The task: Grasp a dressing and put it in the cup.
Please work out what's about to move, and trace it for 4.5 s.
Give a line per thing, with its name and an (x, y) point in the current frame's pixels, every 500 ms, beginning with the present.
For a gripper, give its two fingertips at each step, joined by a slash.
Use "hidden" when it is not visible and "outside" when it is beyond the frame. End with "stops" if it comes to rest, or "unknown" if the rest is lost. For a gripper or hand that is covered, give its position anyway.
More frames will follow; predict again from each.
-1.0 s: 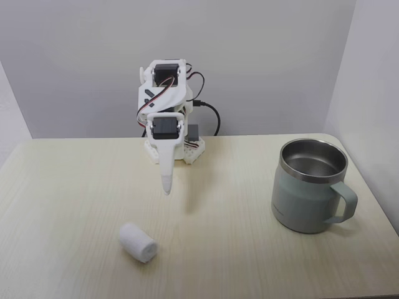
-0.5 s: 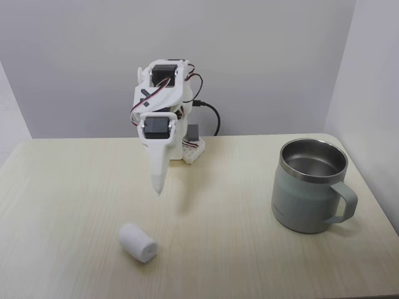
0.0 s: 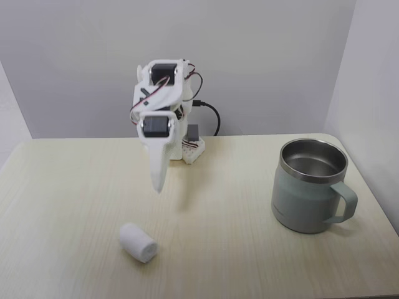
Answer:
white gauze roll: (138, 242) (138, 242) (138, 242) (139, 241) (140, 238) (168, 194) (250, 133) (309, 126) (316, 157) hidden
white robot gripper: (158, 192)/(160, 188) (139, 186)/(153, 181) (127, 216)/(149, 200) (126, 240)/(147, 219) (131, 245)/(144, 227) (163, 202)/(169, 189) (256, 139)/(247, 134) (326, 121)/(303, 127) (339, 132)/(306, 143) (351, 131)/(309, 140)

